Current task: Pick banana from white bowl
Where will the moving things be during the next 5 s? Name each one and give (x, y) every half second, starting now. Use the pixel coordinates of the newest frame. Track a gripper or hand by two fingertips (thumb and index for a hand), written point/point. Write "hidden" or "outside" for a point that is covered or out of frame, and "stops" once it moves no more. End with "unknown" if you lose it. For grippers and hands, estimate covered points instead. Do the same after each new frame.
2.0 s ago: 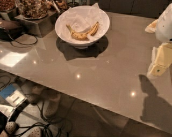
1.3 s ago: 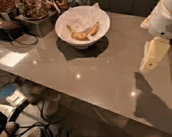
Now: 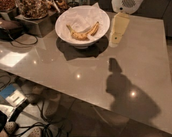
robot gripper with yellow fingers: (113, 46)/(113, 41) (100, 32)/(100, 29) (93, 26)/(93, 22) (88, 23)/(88, 20) (80, 21)/(81, 19) (75, 21)/(75, 19) (71, 25)/(73, 22) (74, 29)/(75, 26) (75, 33)/(77, 29) (77, 35)/(79, 30) (80, 37)/(81, 32)
human hand: outside outside outside outside outside outside outside (1, 41)/(0, 44) (3, 42)/(1, 45) (5, 42)/(3, 45) (7, 43)/(4, 46)

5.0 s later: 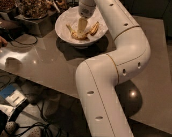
robot gripper with yellow fingers: (80, 37)/(81, 32) (80, 38)/(81, 32) (81, 38)/(82, 32) (81, 39)/(82, 33) (81, 40)/(82, 33) (81, 41)/(82, 34) (81, 41)/(82, 34) (82, 40)/(83, 33) (82, 40)/(83, 33) stops
human hand: (7, 43)/(4, 46) (8, 43)/(5, 47) (9, 44)/(6, 47) (9, 44)/(6, 48) (10, 45)/(8, 48) (10, 43)/(8, 47) (7, 37)/(5, 40) (9, 42)/(6, 45) (10, 43)/(8, 47) (11, 44)/(9, 47) (12, 44)/(9, 47)

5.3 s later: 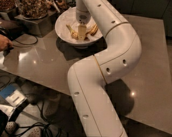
robot gripper with yellow fingers: (81, 41)/(82, 34) (81, 41)/(82, 34) (81, 41)/(82, 34) (81, 41)/(82, 34) (81, 41)/(82, 34) (82, 37)/(82, 34) (83, 36)/(83, 33) (84, 34)/(84, 33) (83, 33)/(83, 32) (82, 34)/(82, 32) (81, 36)/(82, 32)
human hand: (12, 44)/(10, 47) (11, 44)/(9, 47) (11, 43)/(9, 47) (11, 44)/(9, 47) (10, 44)/(8, 48) (9, 44)/(6, 46) (3, 44)/(1, 45) outside outside outside outside

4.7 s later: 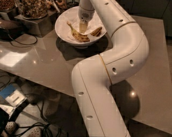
robot gripper with yellow fingers: (82, 34)/(82, 32) (81, 37)/(82, 32) (80, 41)/(82, 32) (81, 41)/(83, 32) (82, 40)/(84, 32) (81, 39)/(83, 33) (80, 39)/(82, 33) (80, 41)/(81, 34) (79, 42)/(80, 35) stops

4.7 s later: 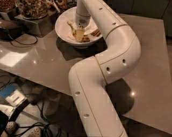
spotted yellow banana: (85, 35) (85, 35) (86, 32) (88, 28) (88, 28) (90, 25) (91, 22) (93, 21) (95, 20) (99, 20) (104, 20)
robot gripper with yellow fingers: (79, 42)/(80, 36) (79, 41)/(81, 36) (80, 37)/(82, 32) (81, 34)/(83, 29) (81, 34)/(83, 29) (82, 31)/(84, 25) (83, 28)/(84, 23) (84, 27)/(85, 21) (86, 26)/(87, 20) (88, 26)/(90, 20) (93, 25)/(95, 20)

